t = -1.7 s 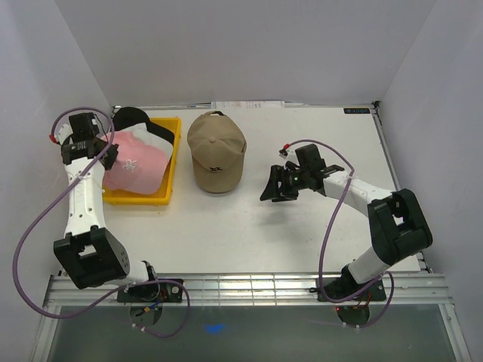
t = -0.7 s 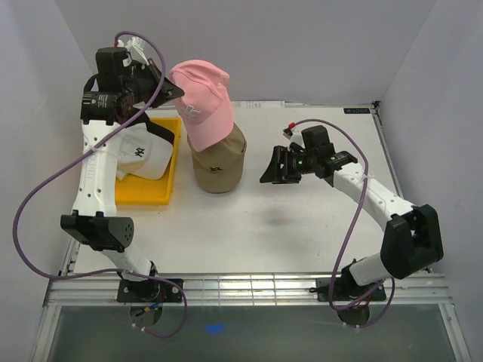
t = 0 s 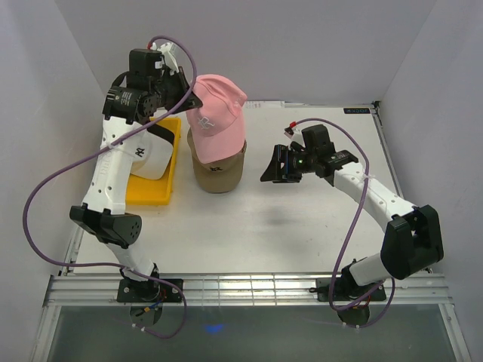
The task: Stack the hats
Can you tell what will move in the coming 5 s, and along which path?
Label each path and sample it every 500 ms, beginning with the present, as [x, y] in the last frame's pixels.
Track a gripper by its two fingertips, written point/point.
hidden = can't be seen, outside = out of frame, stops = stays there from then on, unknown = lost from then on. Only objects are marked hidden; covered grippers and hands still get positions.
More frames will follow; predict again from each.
pink cap: [217, 117] [217, 123] [218, 133] [217, 144] [217, 148] [217, 151] stops
robot's left gripper: [201, 102]/[201, 102] [205, 108]/[205, 108] [210, 119]/[210, 119] [212, 133]/[212, 133] [213, 141]/[213, 141] [213, 148]/[213, 148] [214, 153]/[214, 153] [217, 142]/[217, 142] [219, 145]/[219, 145] [214, 156]/[218, 156] [212, 153]/[221, 152]
robot's right gripper: [261, 179]/[272, 180] [258, 165]/[268, 167] [257, 165]/[268, 167] [256, 167]/[267, 169] [256, 170]/[267, 173] [254, 173]/[265, 176] [251, 169]/[261, 172] [246, 153]/[256, 156] [247, 153]/[257, 156] [245, 152]/[255, 156] [241, 138]/[251, 142]

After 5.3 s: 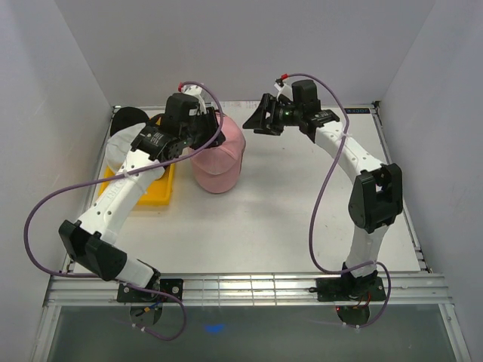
robot's left gripper: [213, 139]/[224, 137] [192, 118]/[202, 115] [193, 118]/[202, 114] [198, 118]/[206, 115] [199, 118]/[208, 115] [201, 119]/[209, 115] [194, 121]/[207, 115] [179, 123]/[194, 115] [202, 135]/[217, 130] [202, 132]/[216, 126] [203, 136]/[216, 129]
robot's right gripper: [243, 126]/[253, 131] [237, 107]/[247, 111] [224, 110]/[234, 112] [224, 112]/[233, 114] [227, 117]/[231, 118] [231, 121]/[232, 121] stops

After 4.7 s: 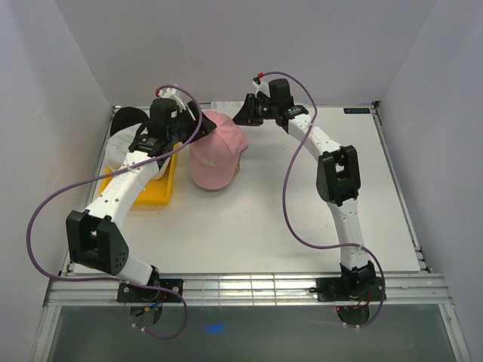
white cap: [139, 152] [139, 152] [139, 152] [139, 152] [139, 152] [139, 152] [139, 152] [139, 152] [138, 153] [132, 147] [128, 131]
robot's left gripper: [202, 132]/[215, 126] [205, 140]/[218, 132] [201, 143]/[215, 135] [194, 133]/[209, 124] [158, 129]/[173, 118] [111, 164]/[122, 148] [118, 166]/[128, 152] [121, 166]/[128, 155] [124, 166]/[129, 158] [126, 160]/[126, 160] [111, 125]/[111, 125]
robot's right gripper: [231, 124]/[234, 124] [229, 120]/[237, 122] [226, 116]/[237, 119] [232, 108]/[243, 114] [250, 118]/[262, 125] [256, 160]/[269, 165] [255, 164]/[267, 168] [256, 165]/[267, 169] [256, 165]/[267, 169] [258, 166]/[269, 169] [255, 155]/[266, 158]

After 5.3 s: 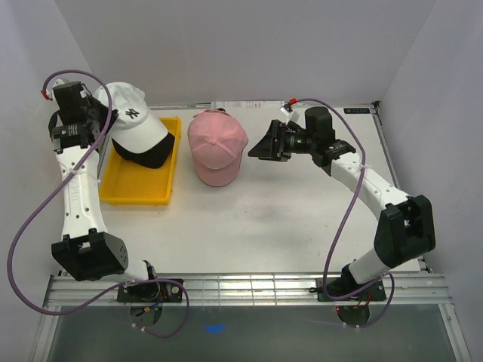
white cap: [131, 118] [145, 102] [156, 104] [168, 107] [183, 103] [196, 87] [208, 68] [216, 63] [215, 70] [215, 72] [214, 84]
robot's left gripper: [116, 113]/[116, 113] [128, 98]/[128, 98] [144, 94]/[144, 94] [150, 98]/[150, 98] [159, 103]/[159, 103] [172, 75]/[176, 62] [167, 91]/[172, 76] [178, 109]/[180, 93] [182, 100]/[181, 84] [195, 101]/[195, 87] [195, 103]/[195, 98]
robot's right gripper: [248, 154]/[257, 157] [230, 129]/[235, 132] [214, 123]/[217, 129] [199, 118]/[200, 126] [199, 119]/[199, 121] [208, 98]/[208, 98] [218, 74]/[218, 74] [222, 69]/[222, 69] [222, 77]/[222, 77] [222, 81]/[222, 81] [226, 94]/[226, 94]

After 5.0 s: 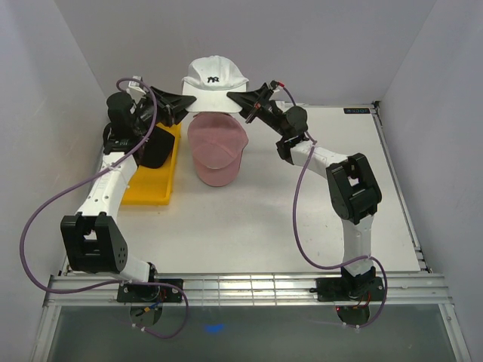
white cap: [214, 84] [217, 90] [219, 104] [219, 101] [220, 97] [221, 106] [219, 112] [218, 119] [219, 120] [219, 112] [215, 94]
robot's left gripper: [195, 103]/[195, 98] [200, 110]/[200, 106] [202, 125]/[203, 121] [201, 117]/[201, 113] [203, 119]/[203, 115] [204, 129]/[204, 125] [200, 134]/[200, 131] [196, 138]/[196, 135] [195, 132]/[195, 130] [193, 129]/[193, 126] [192, 108]/[192, 105]
robot's right gripper: [226, 94]/[226, 94] [228, 99]/[228, 99] [229, 113]/[229, 113] [227, 104]/[227, 104] [228, 106]/[228, 106] [230, 116]/[230, 116] [227, 123]/[227, 123] [221, 139]/[220, 143] [223, 143]/[222, 150] [228, 137]/[228, 138] [227, 113]/[227, 114]

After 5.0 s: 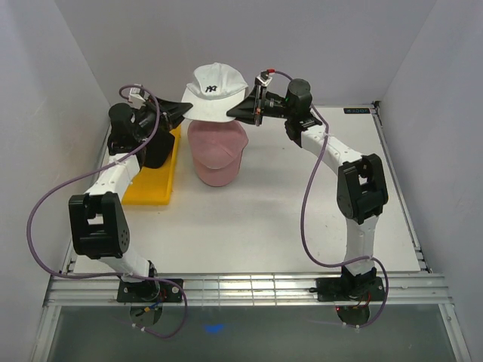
white cap: [215, 93] [219, 94] [219, 89] [221, 104] [219, 108] [214, 121] [215, 135] [216, 144] [217, 149] [218, 153] [218, 155]
robot's left gripper: [193, 108]/[193, 105] [198, 109]/[197, 106] [198, 103]/[198, 100] [202, 117]/[202, 114] [198, 124]/[198, 122] [194, 139]/[194, 137] [196, 157]/[196, 155] [196, 168]/[196, 166] [197, 175]/[198, 174] [198, 182]/[199, 180] [199, 185]/[199, 183]
robot's right gripper: [227, 113]/[227, 114] [230, 114]/[230, 114] [230, 109]/[230, 109] [233, 125]/[233, 125] [231, 133]/[231, 133] [228, 146]/[228, 146] [230, 162]/[230, 162] [231, 172]/[231, 172] [233, 177]/[233, 178] [234, 183]/[234, 183] [234, 186]/[234, 186]

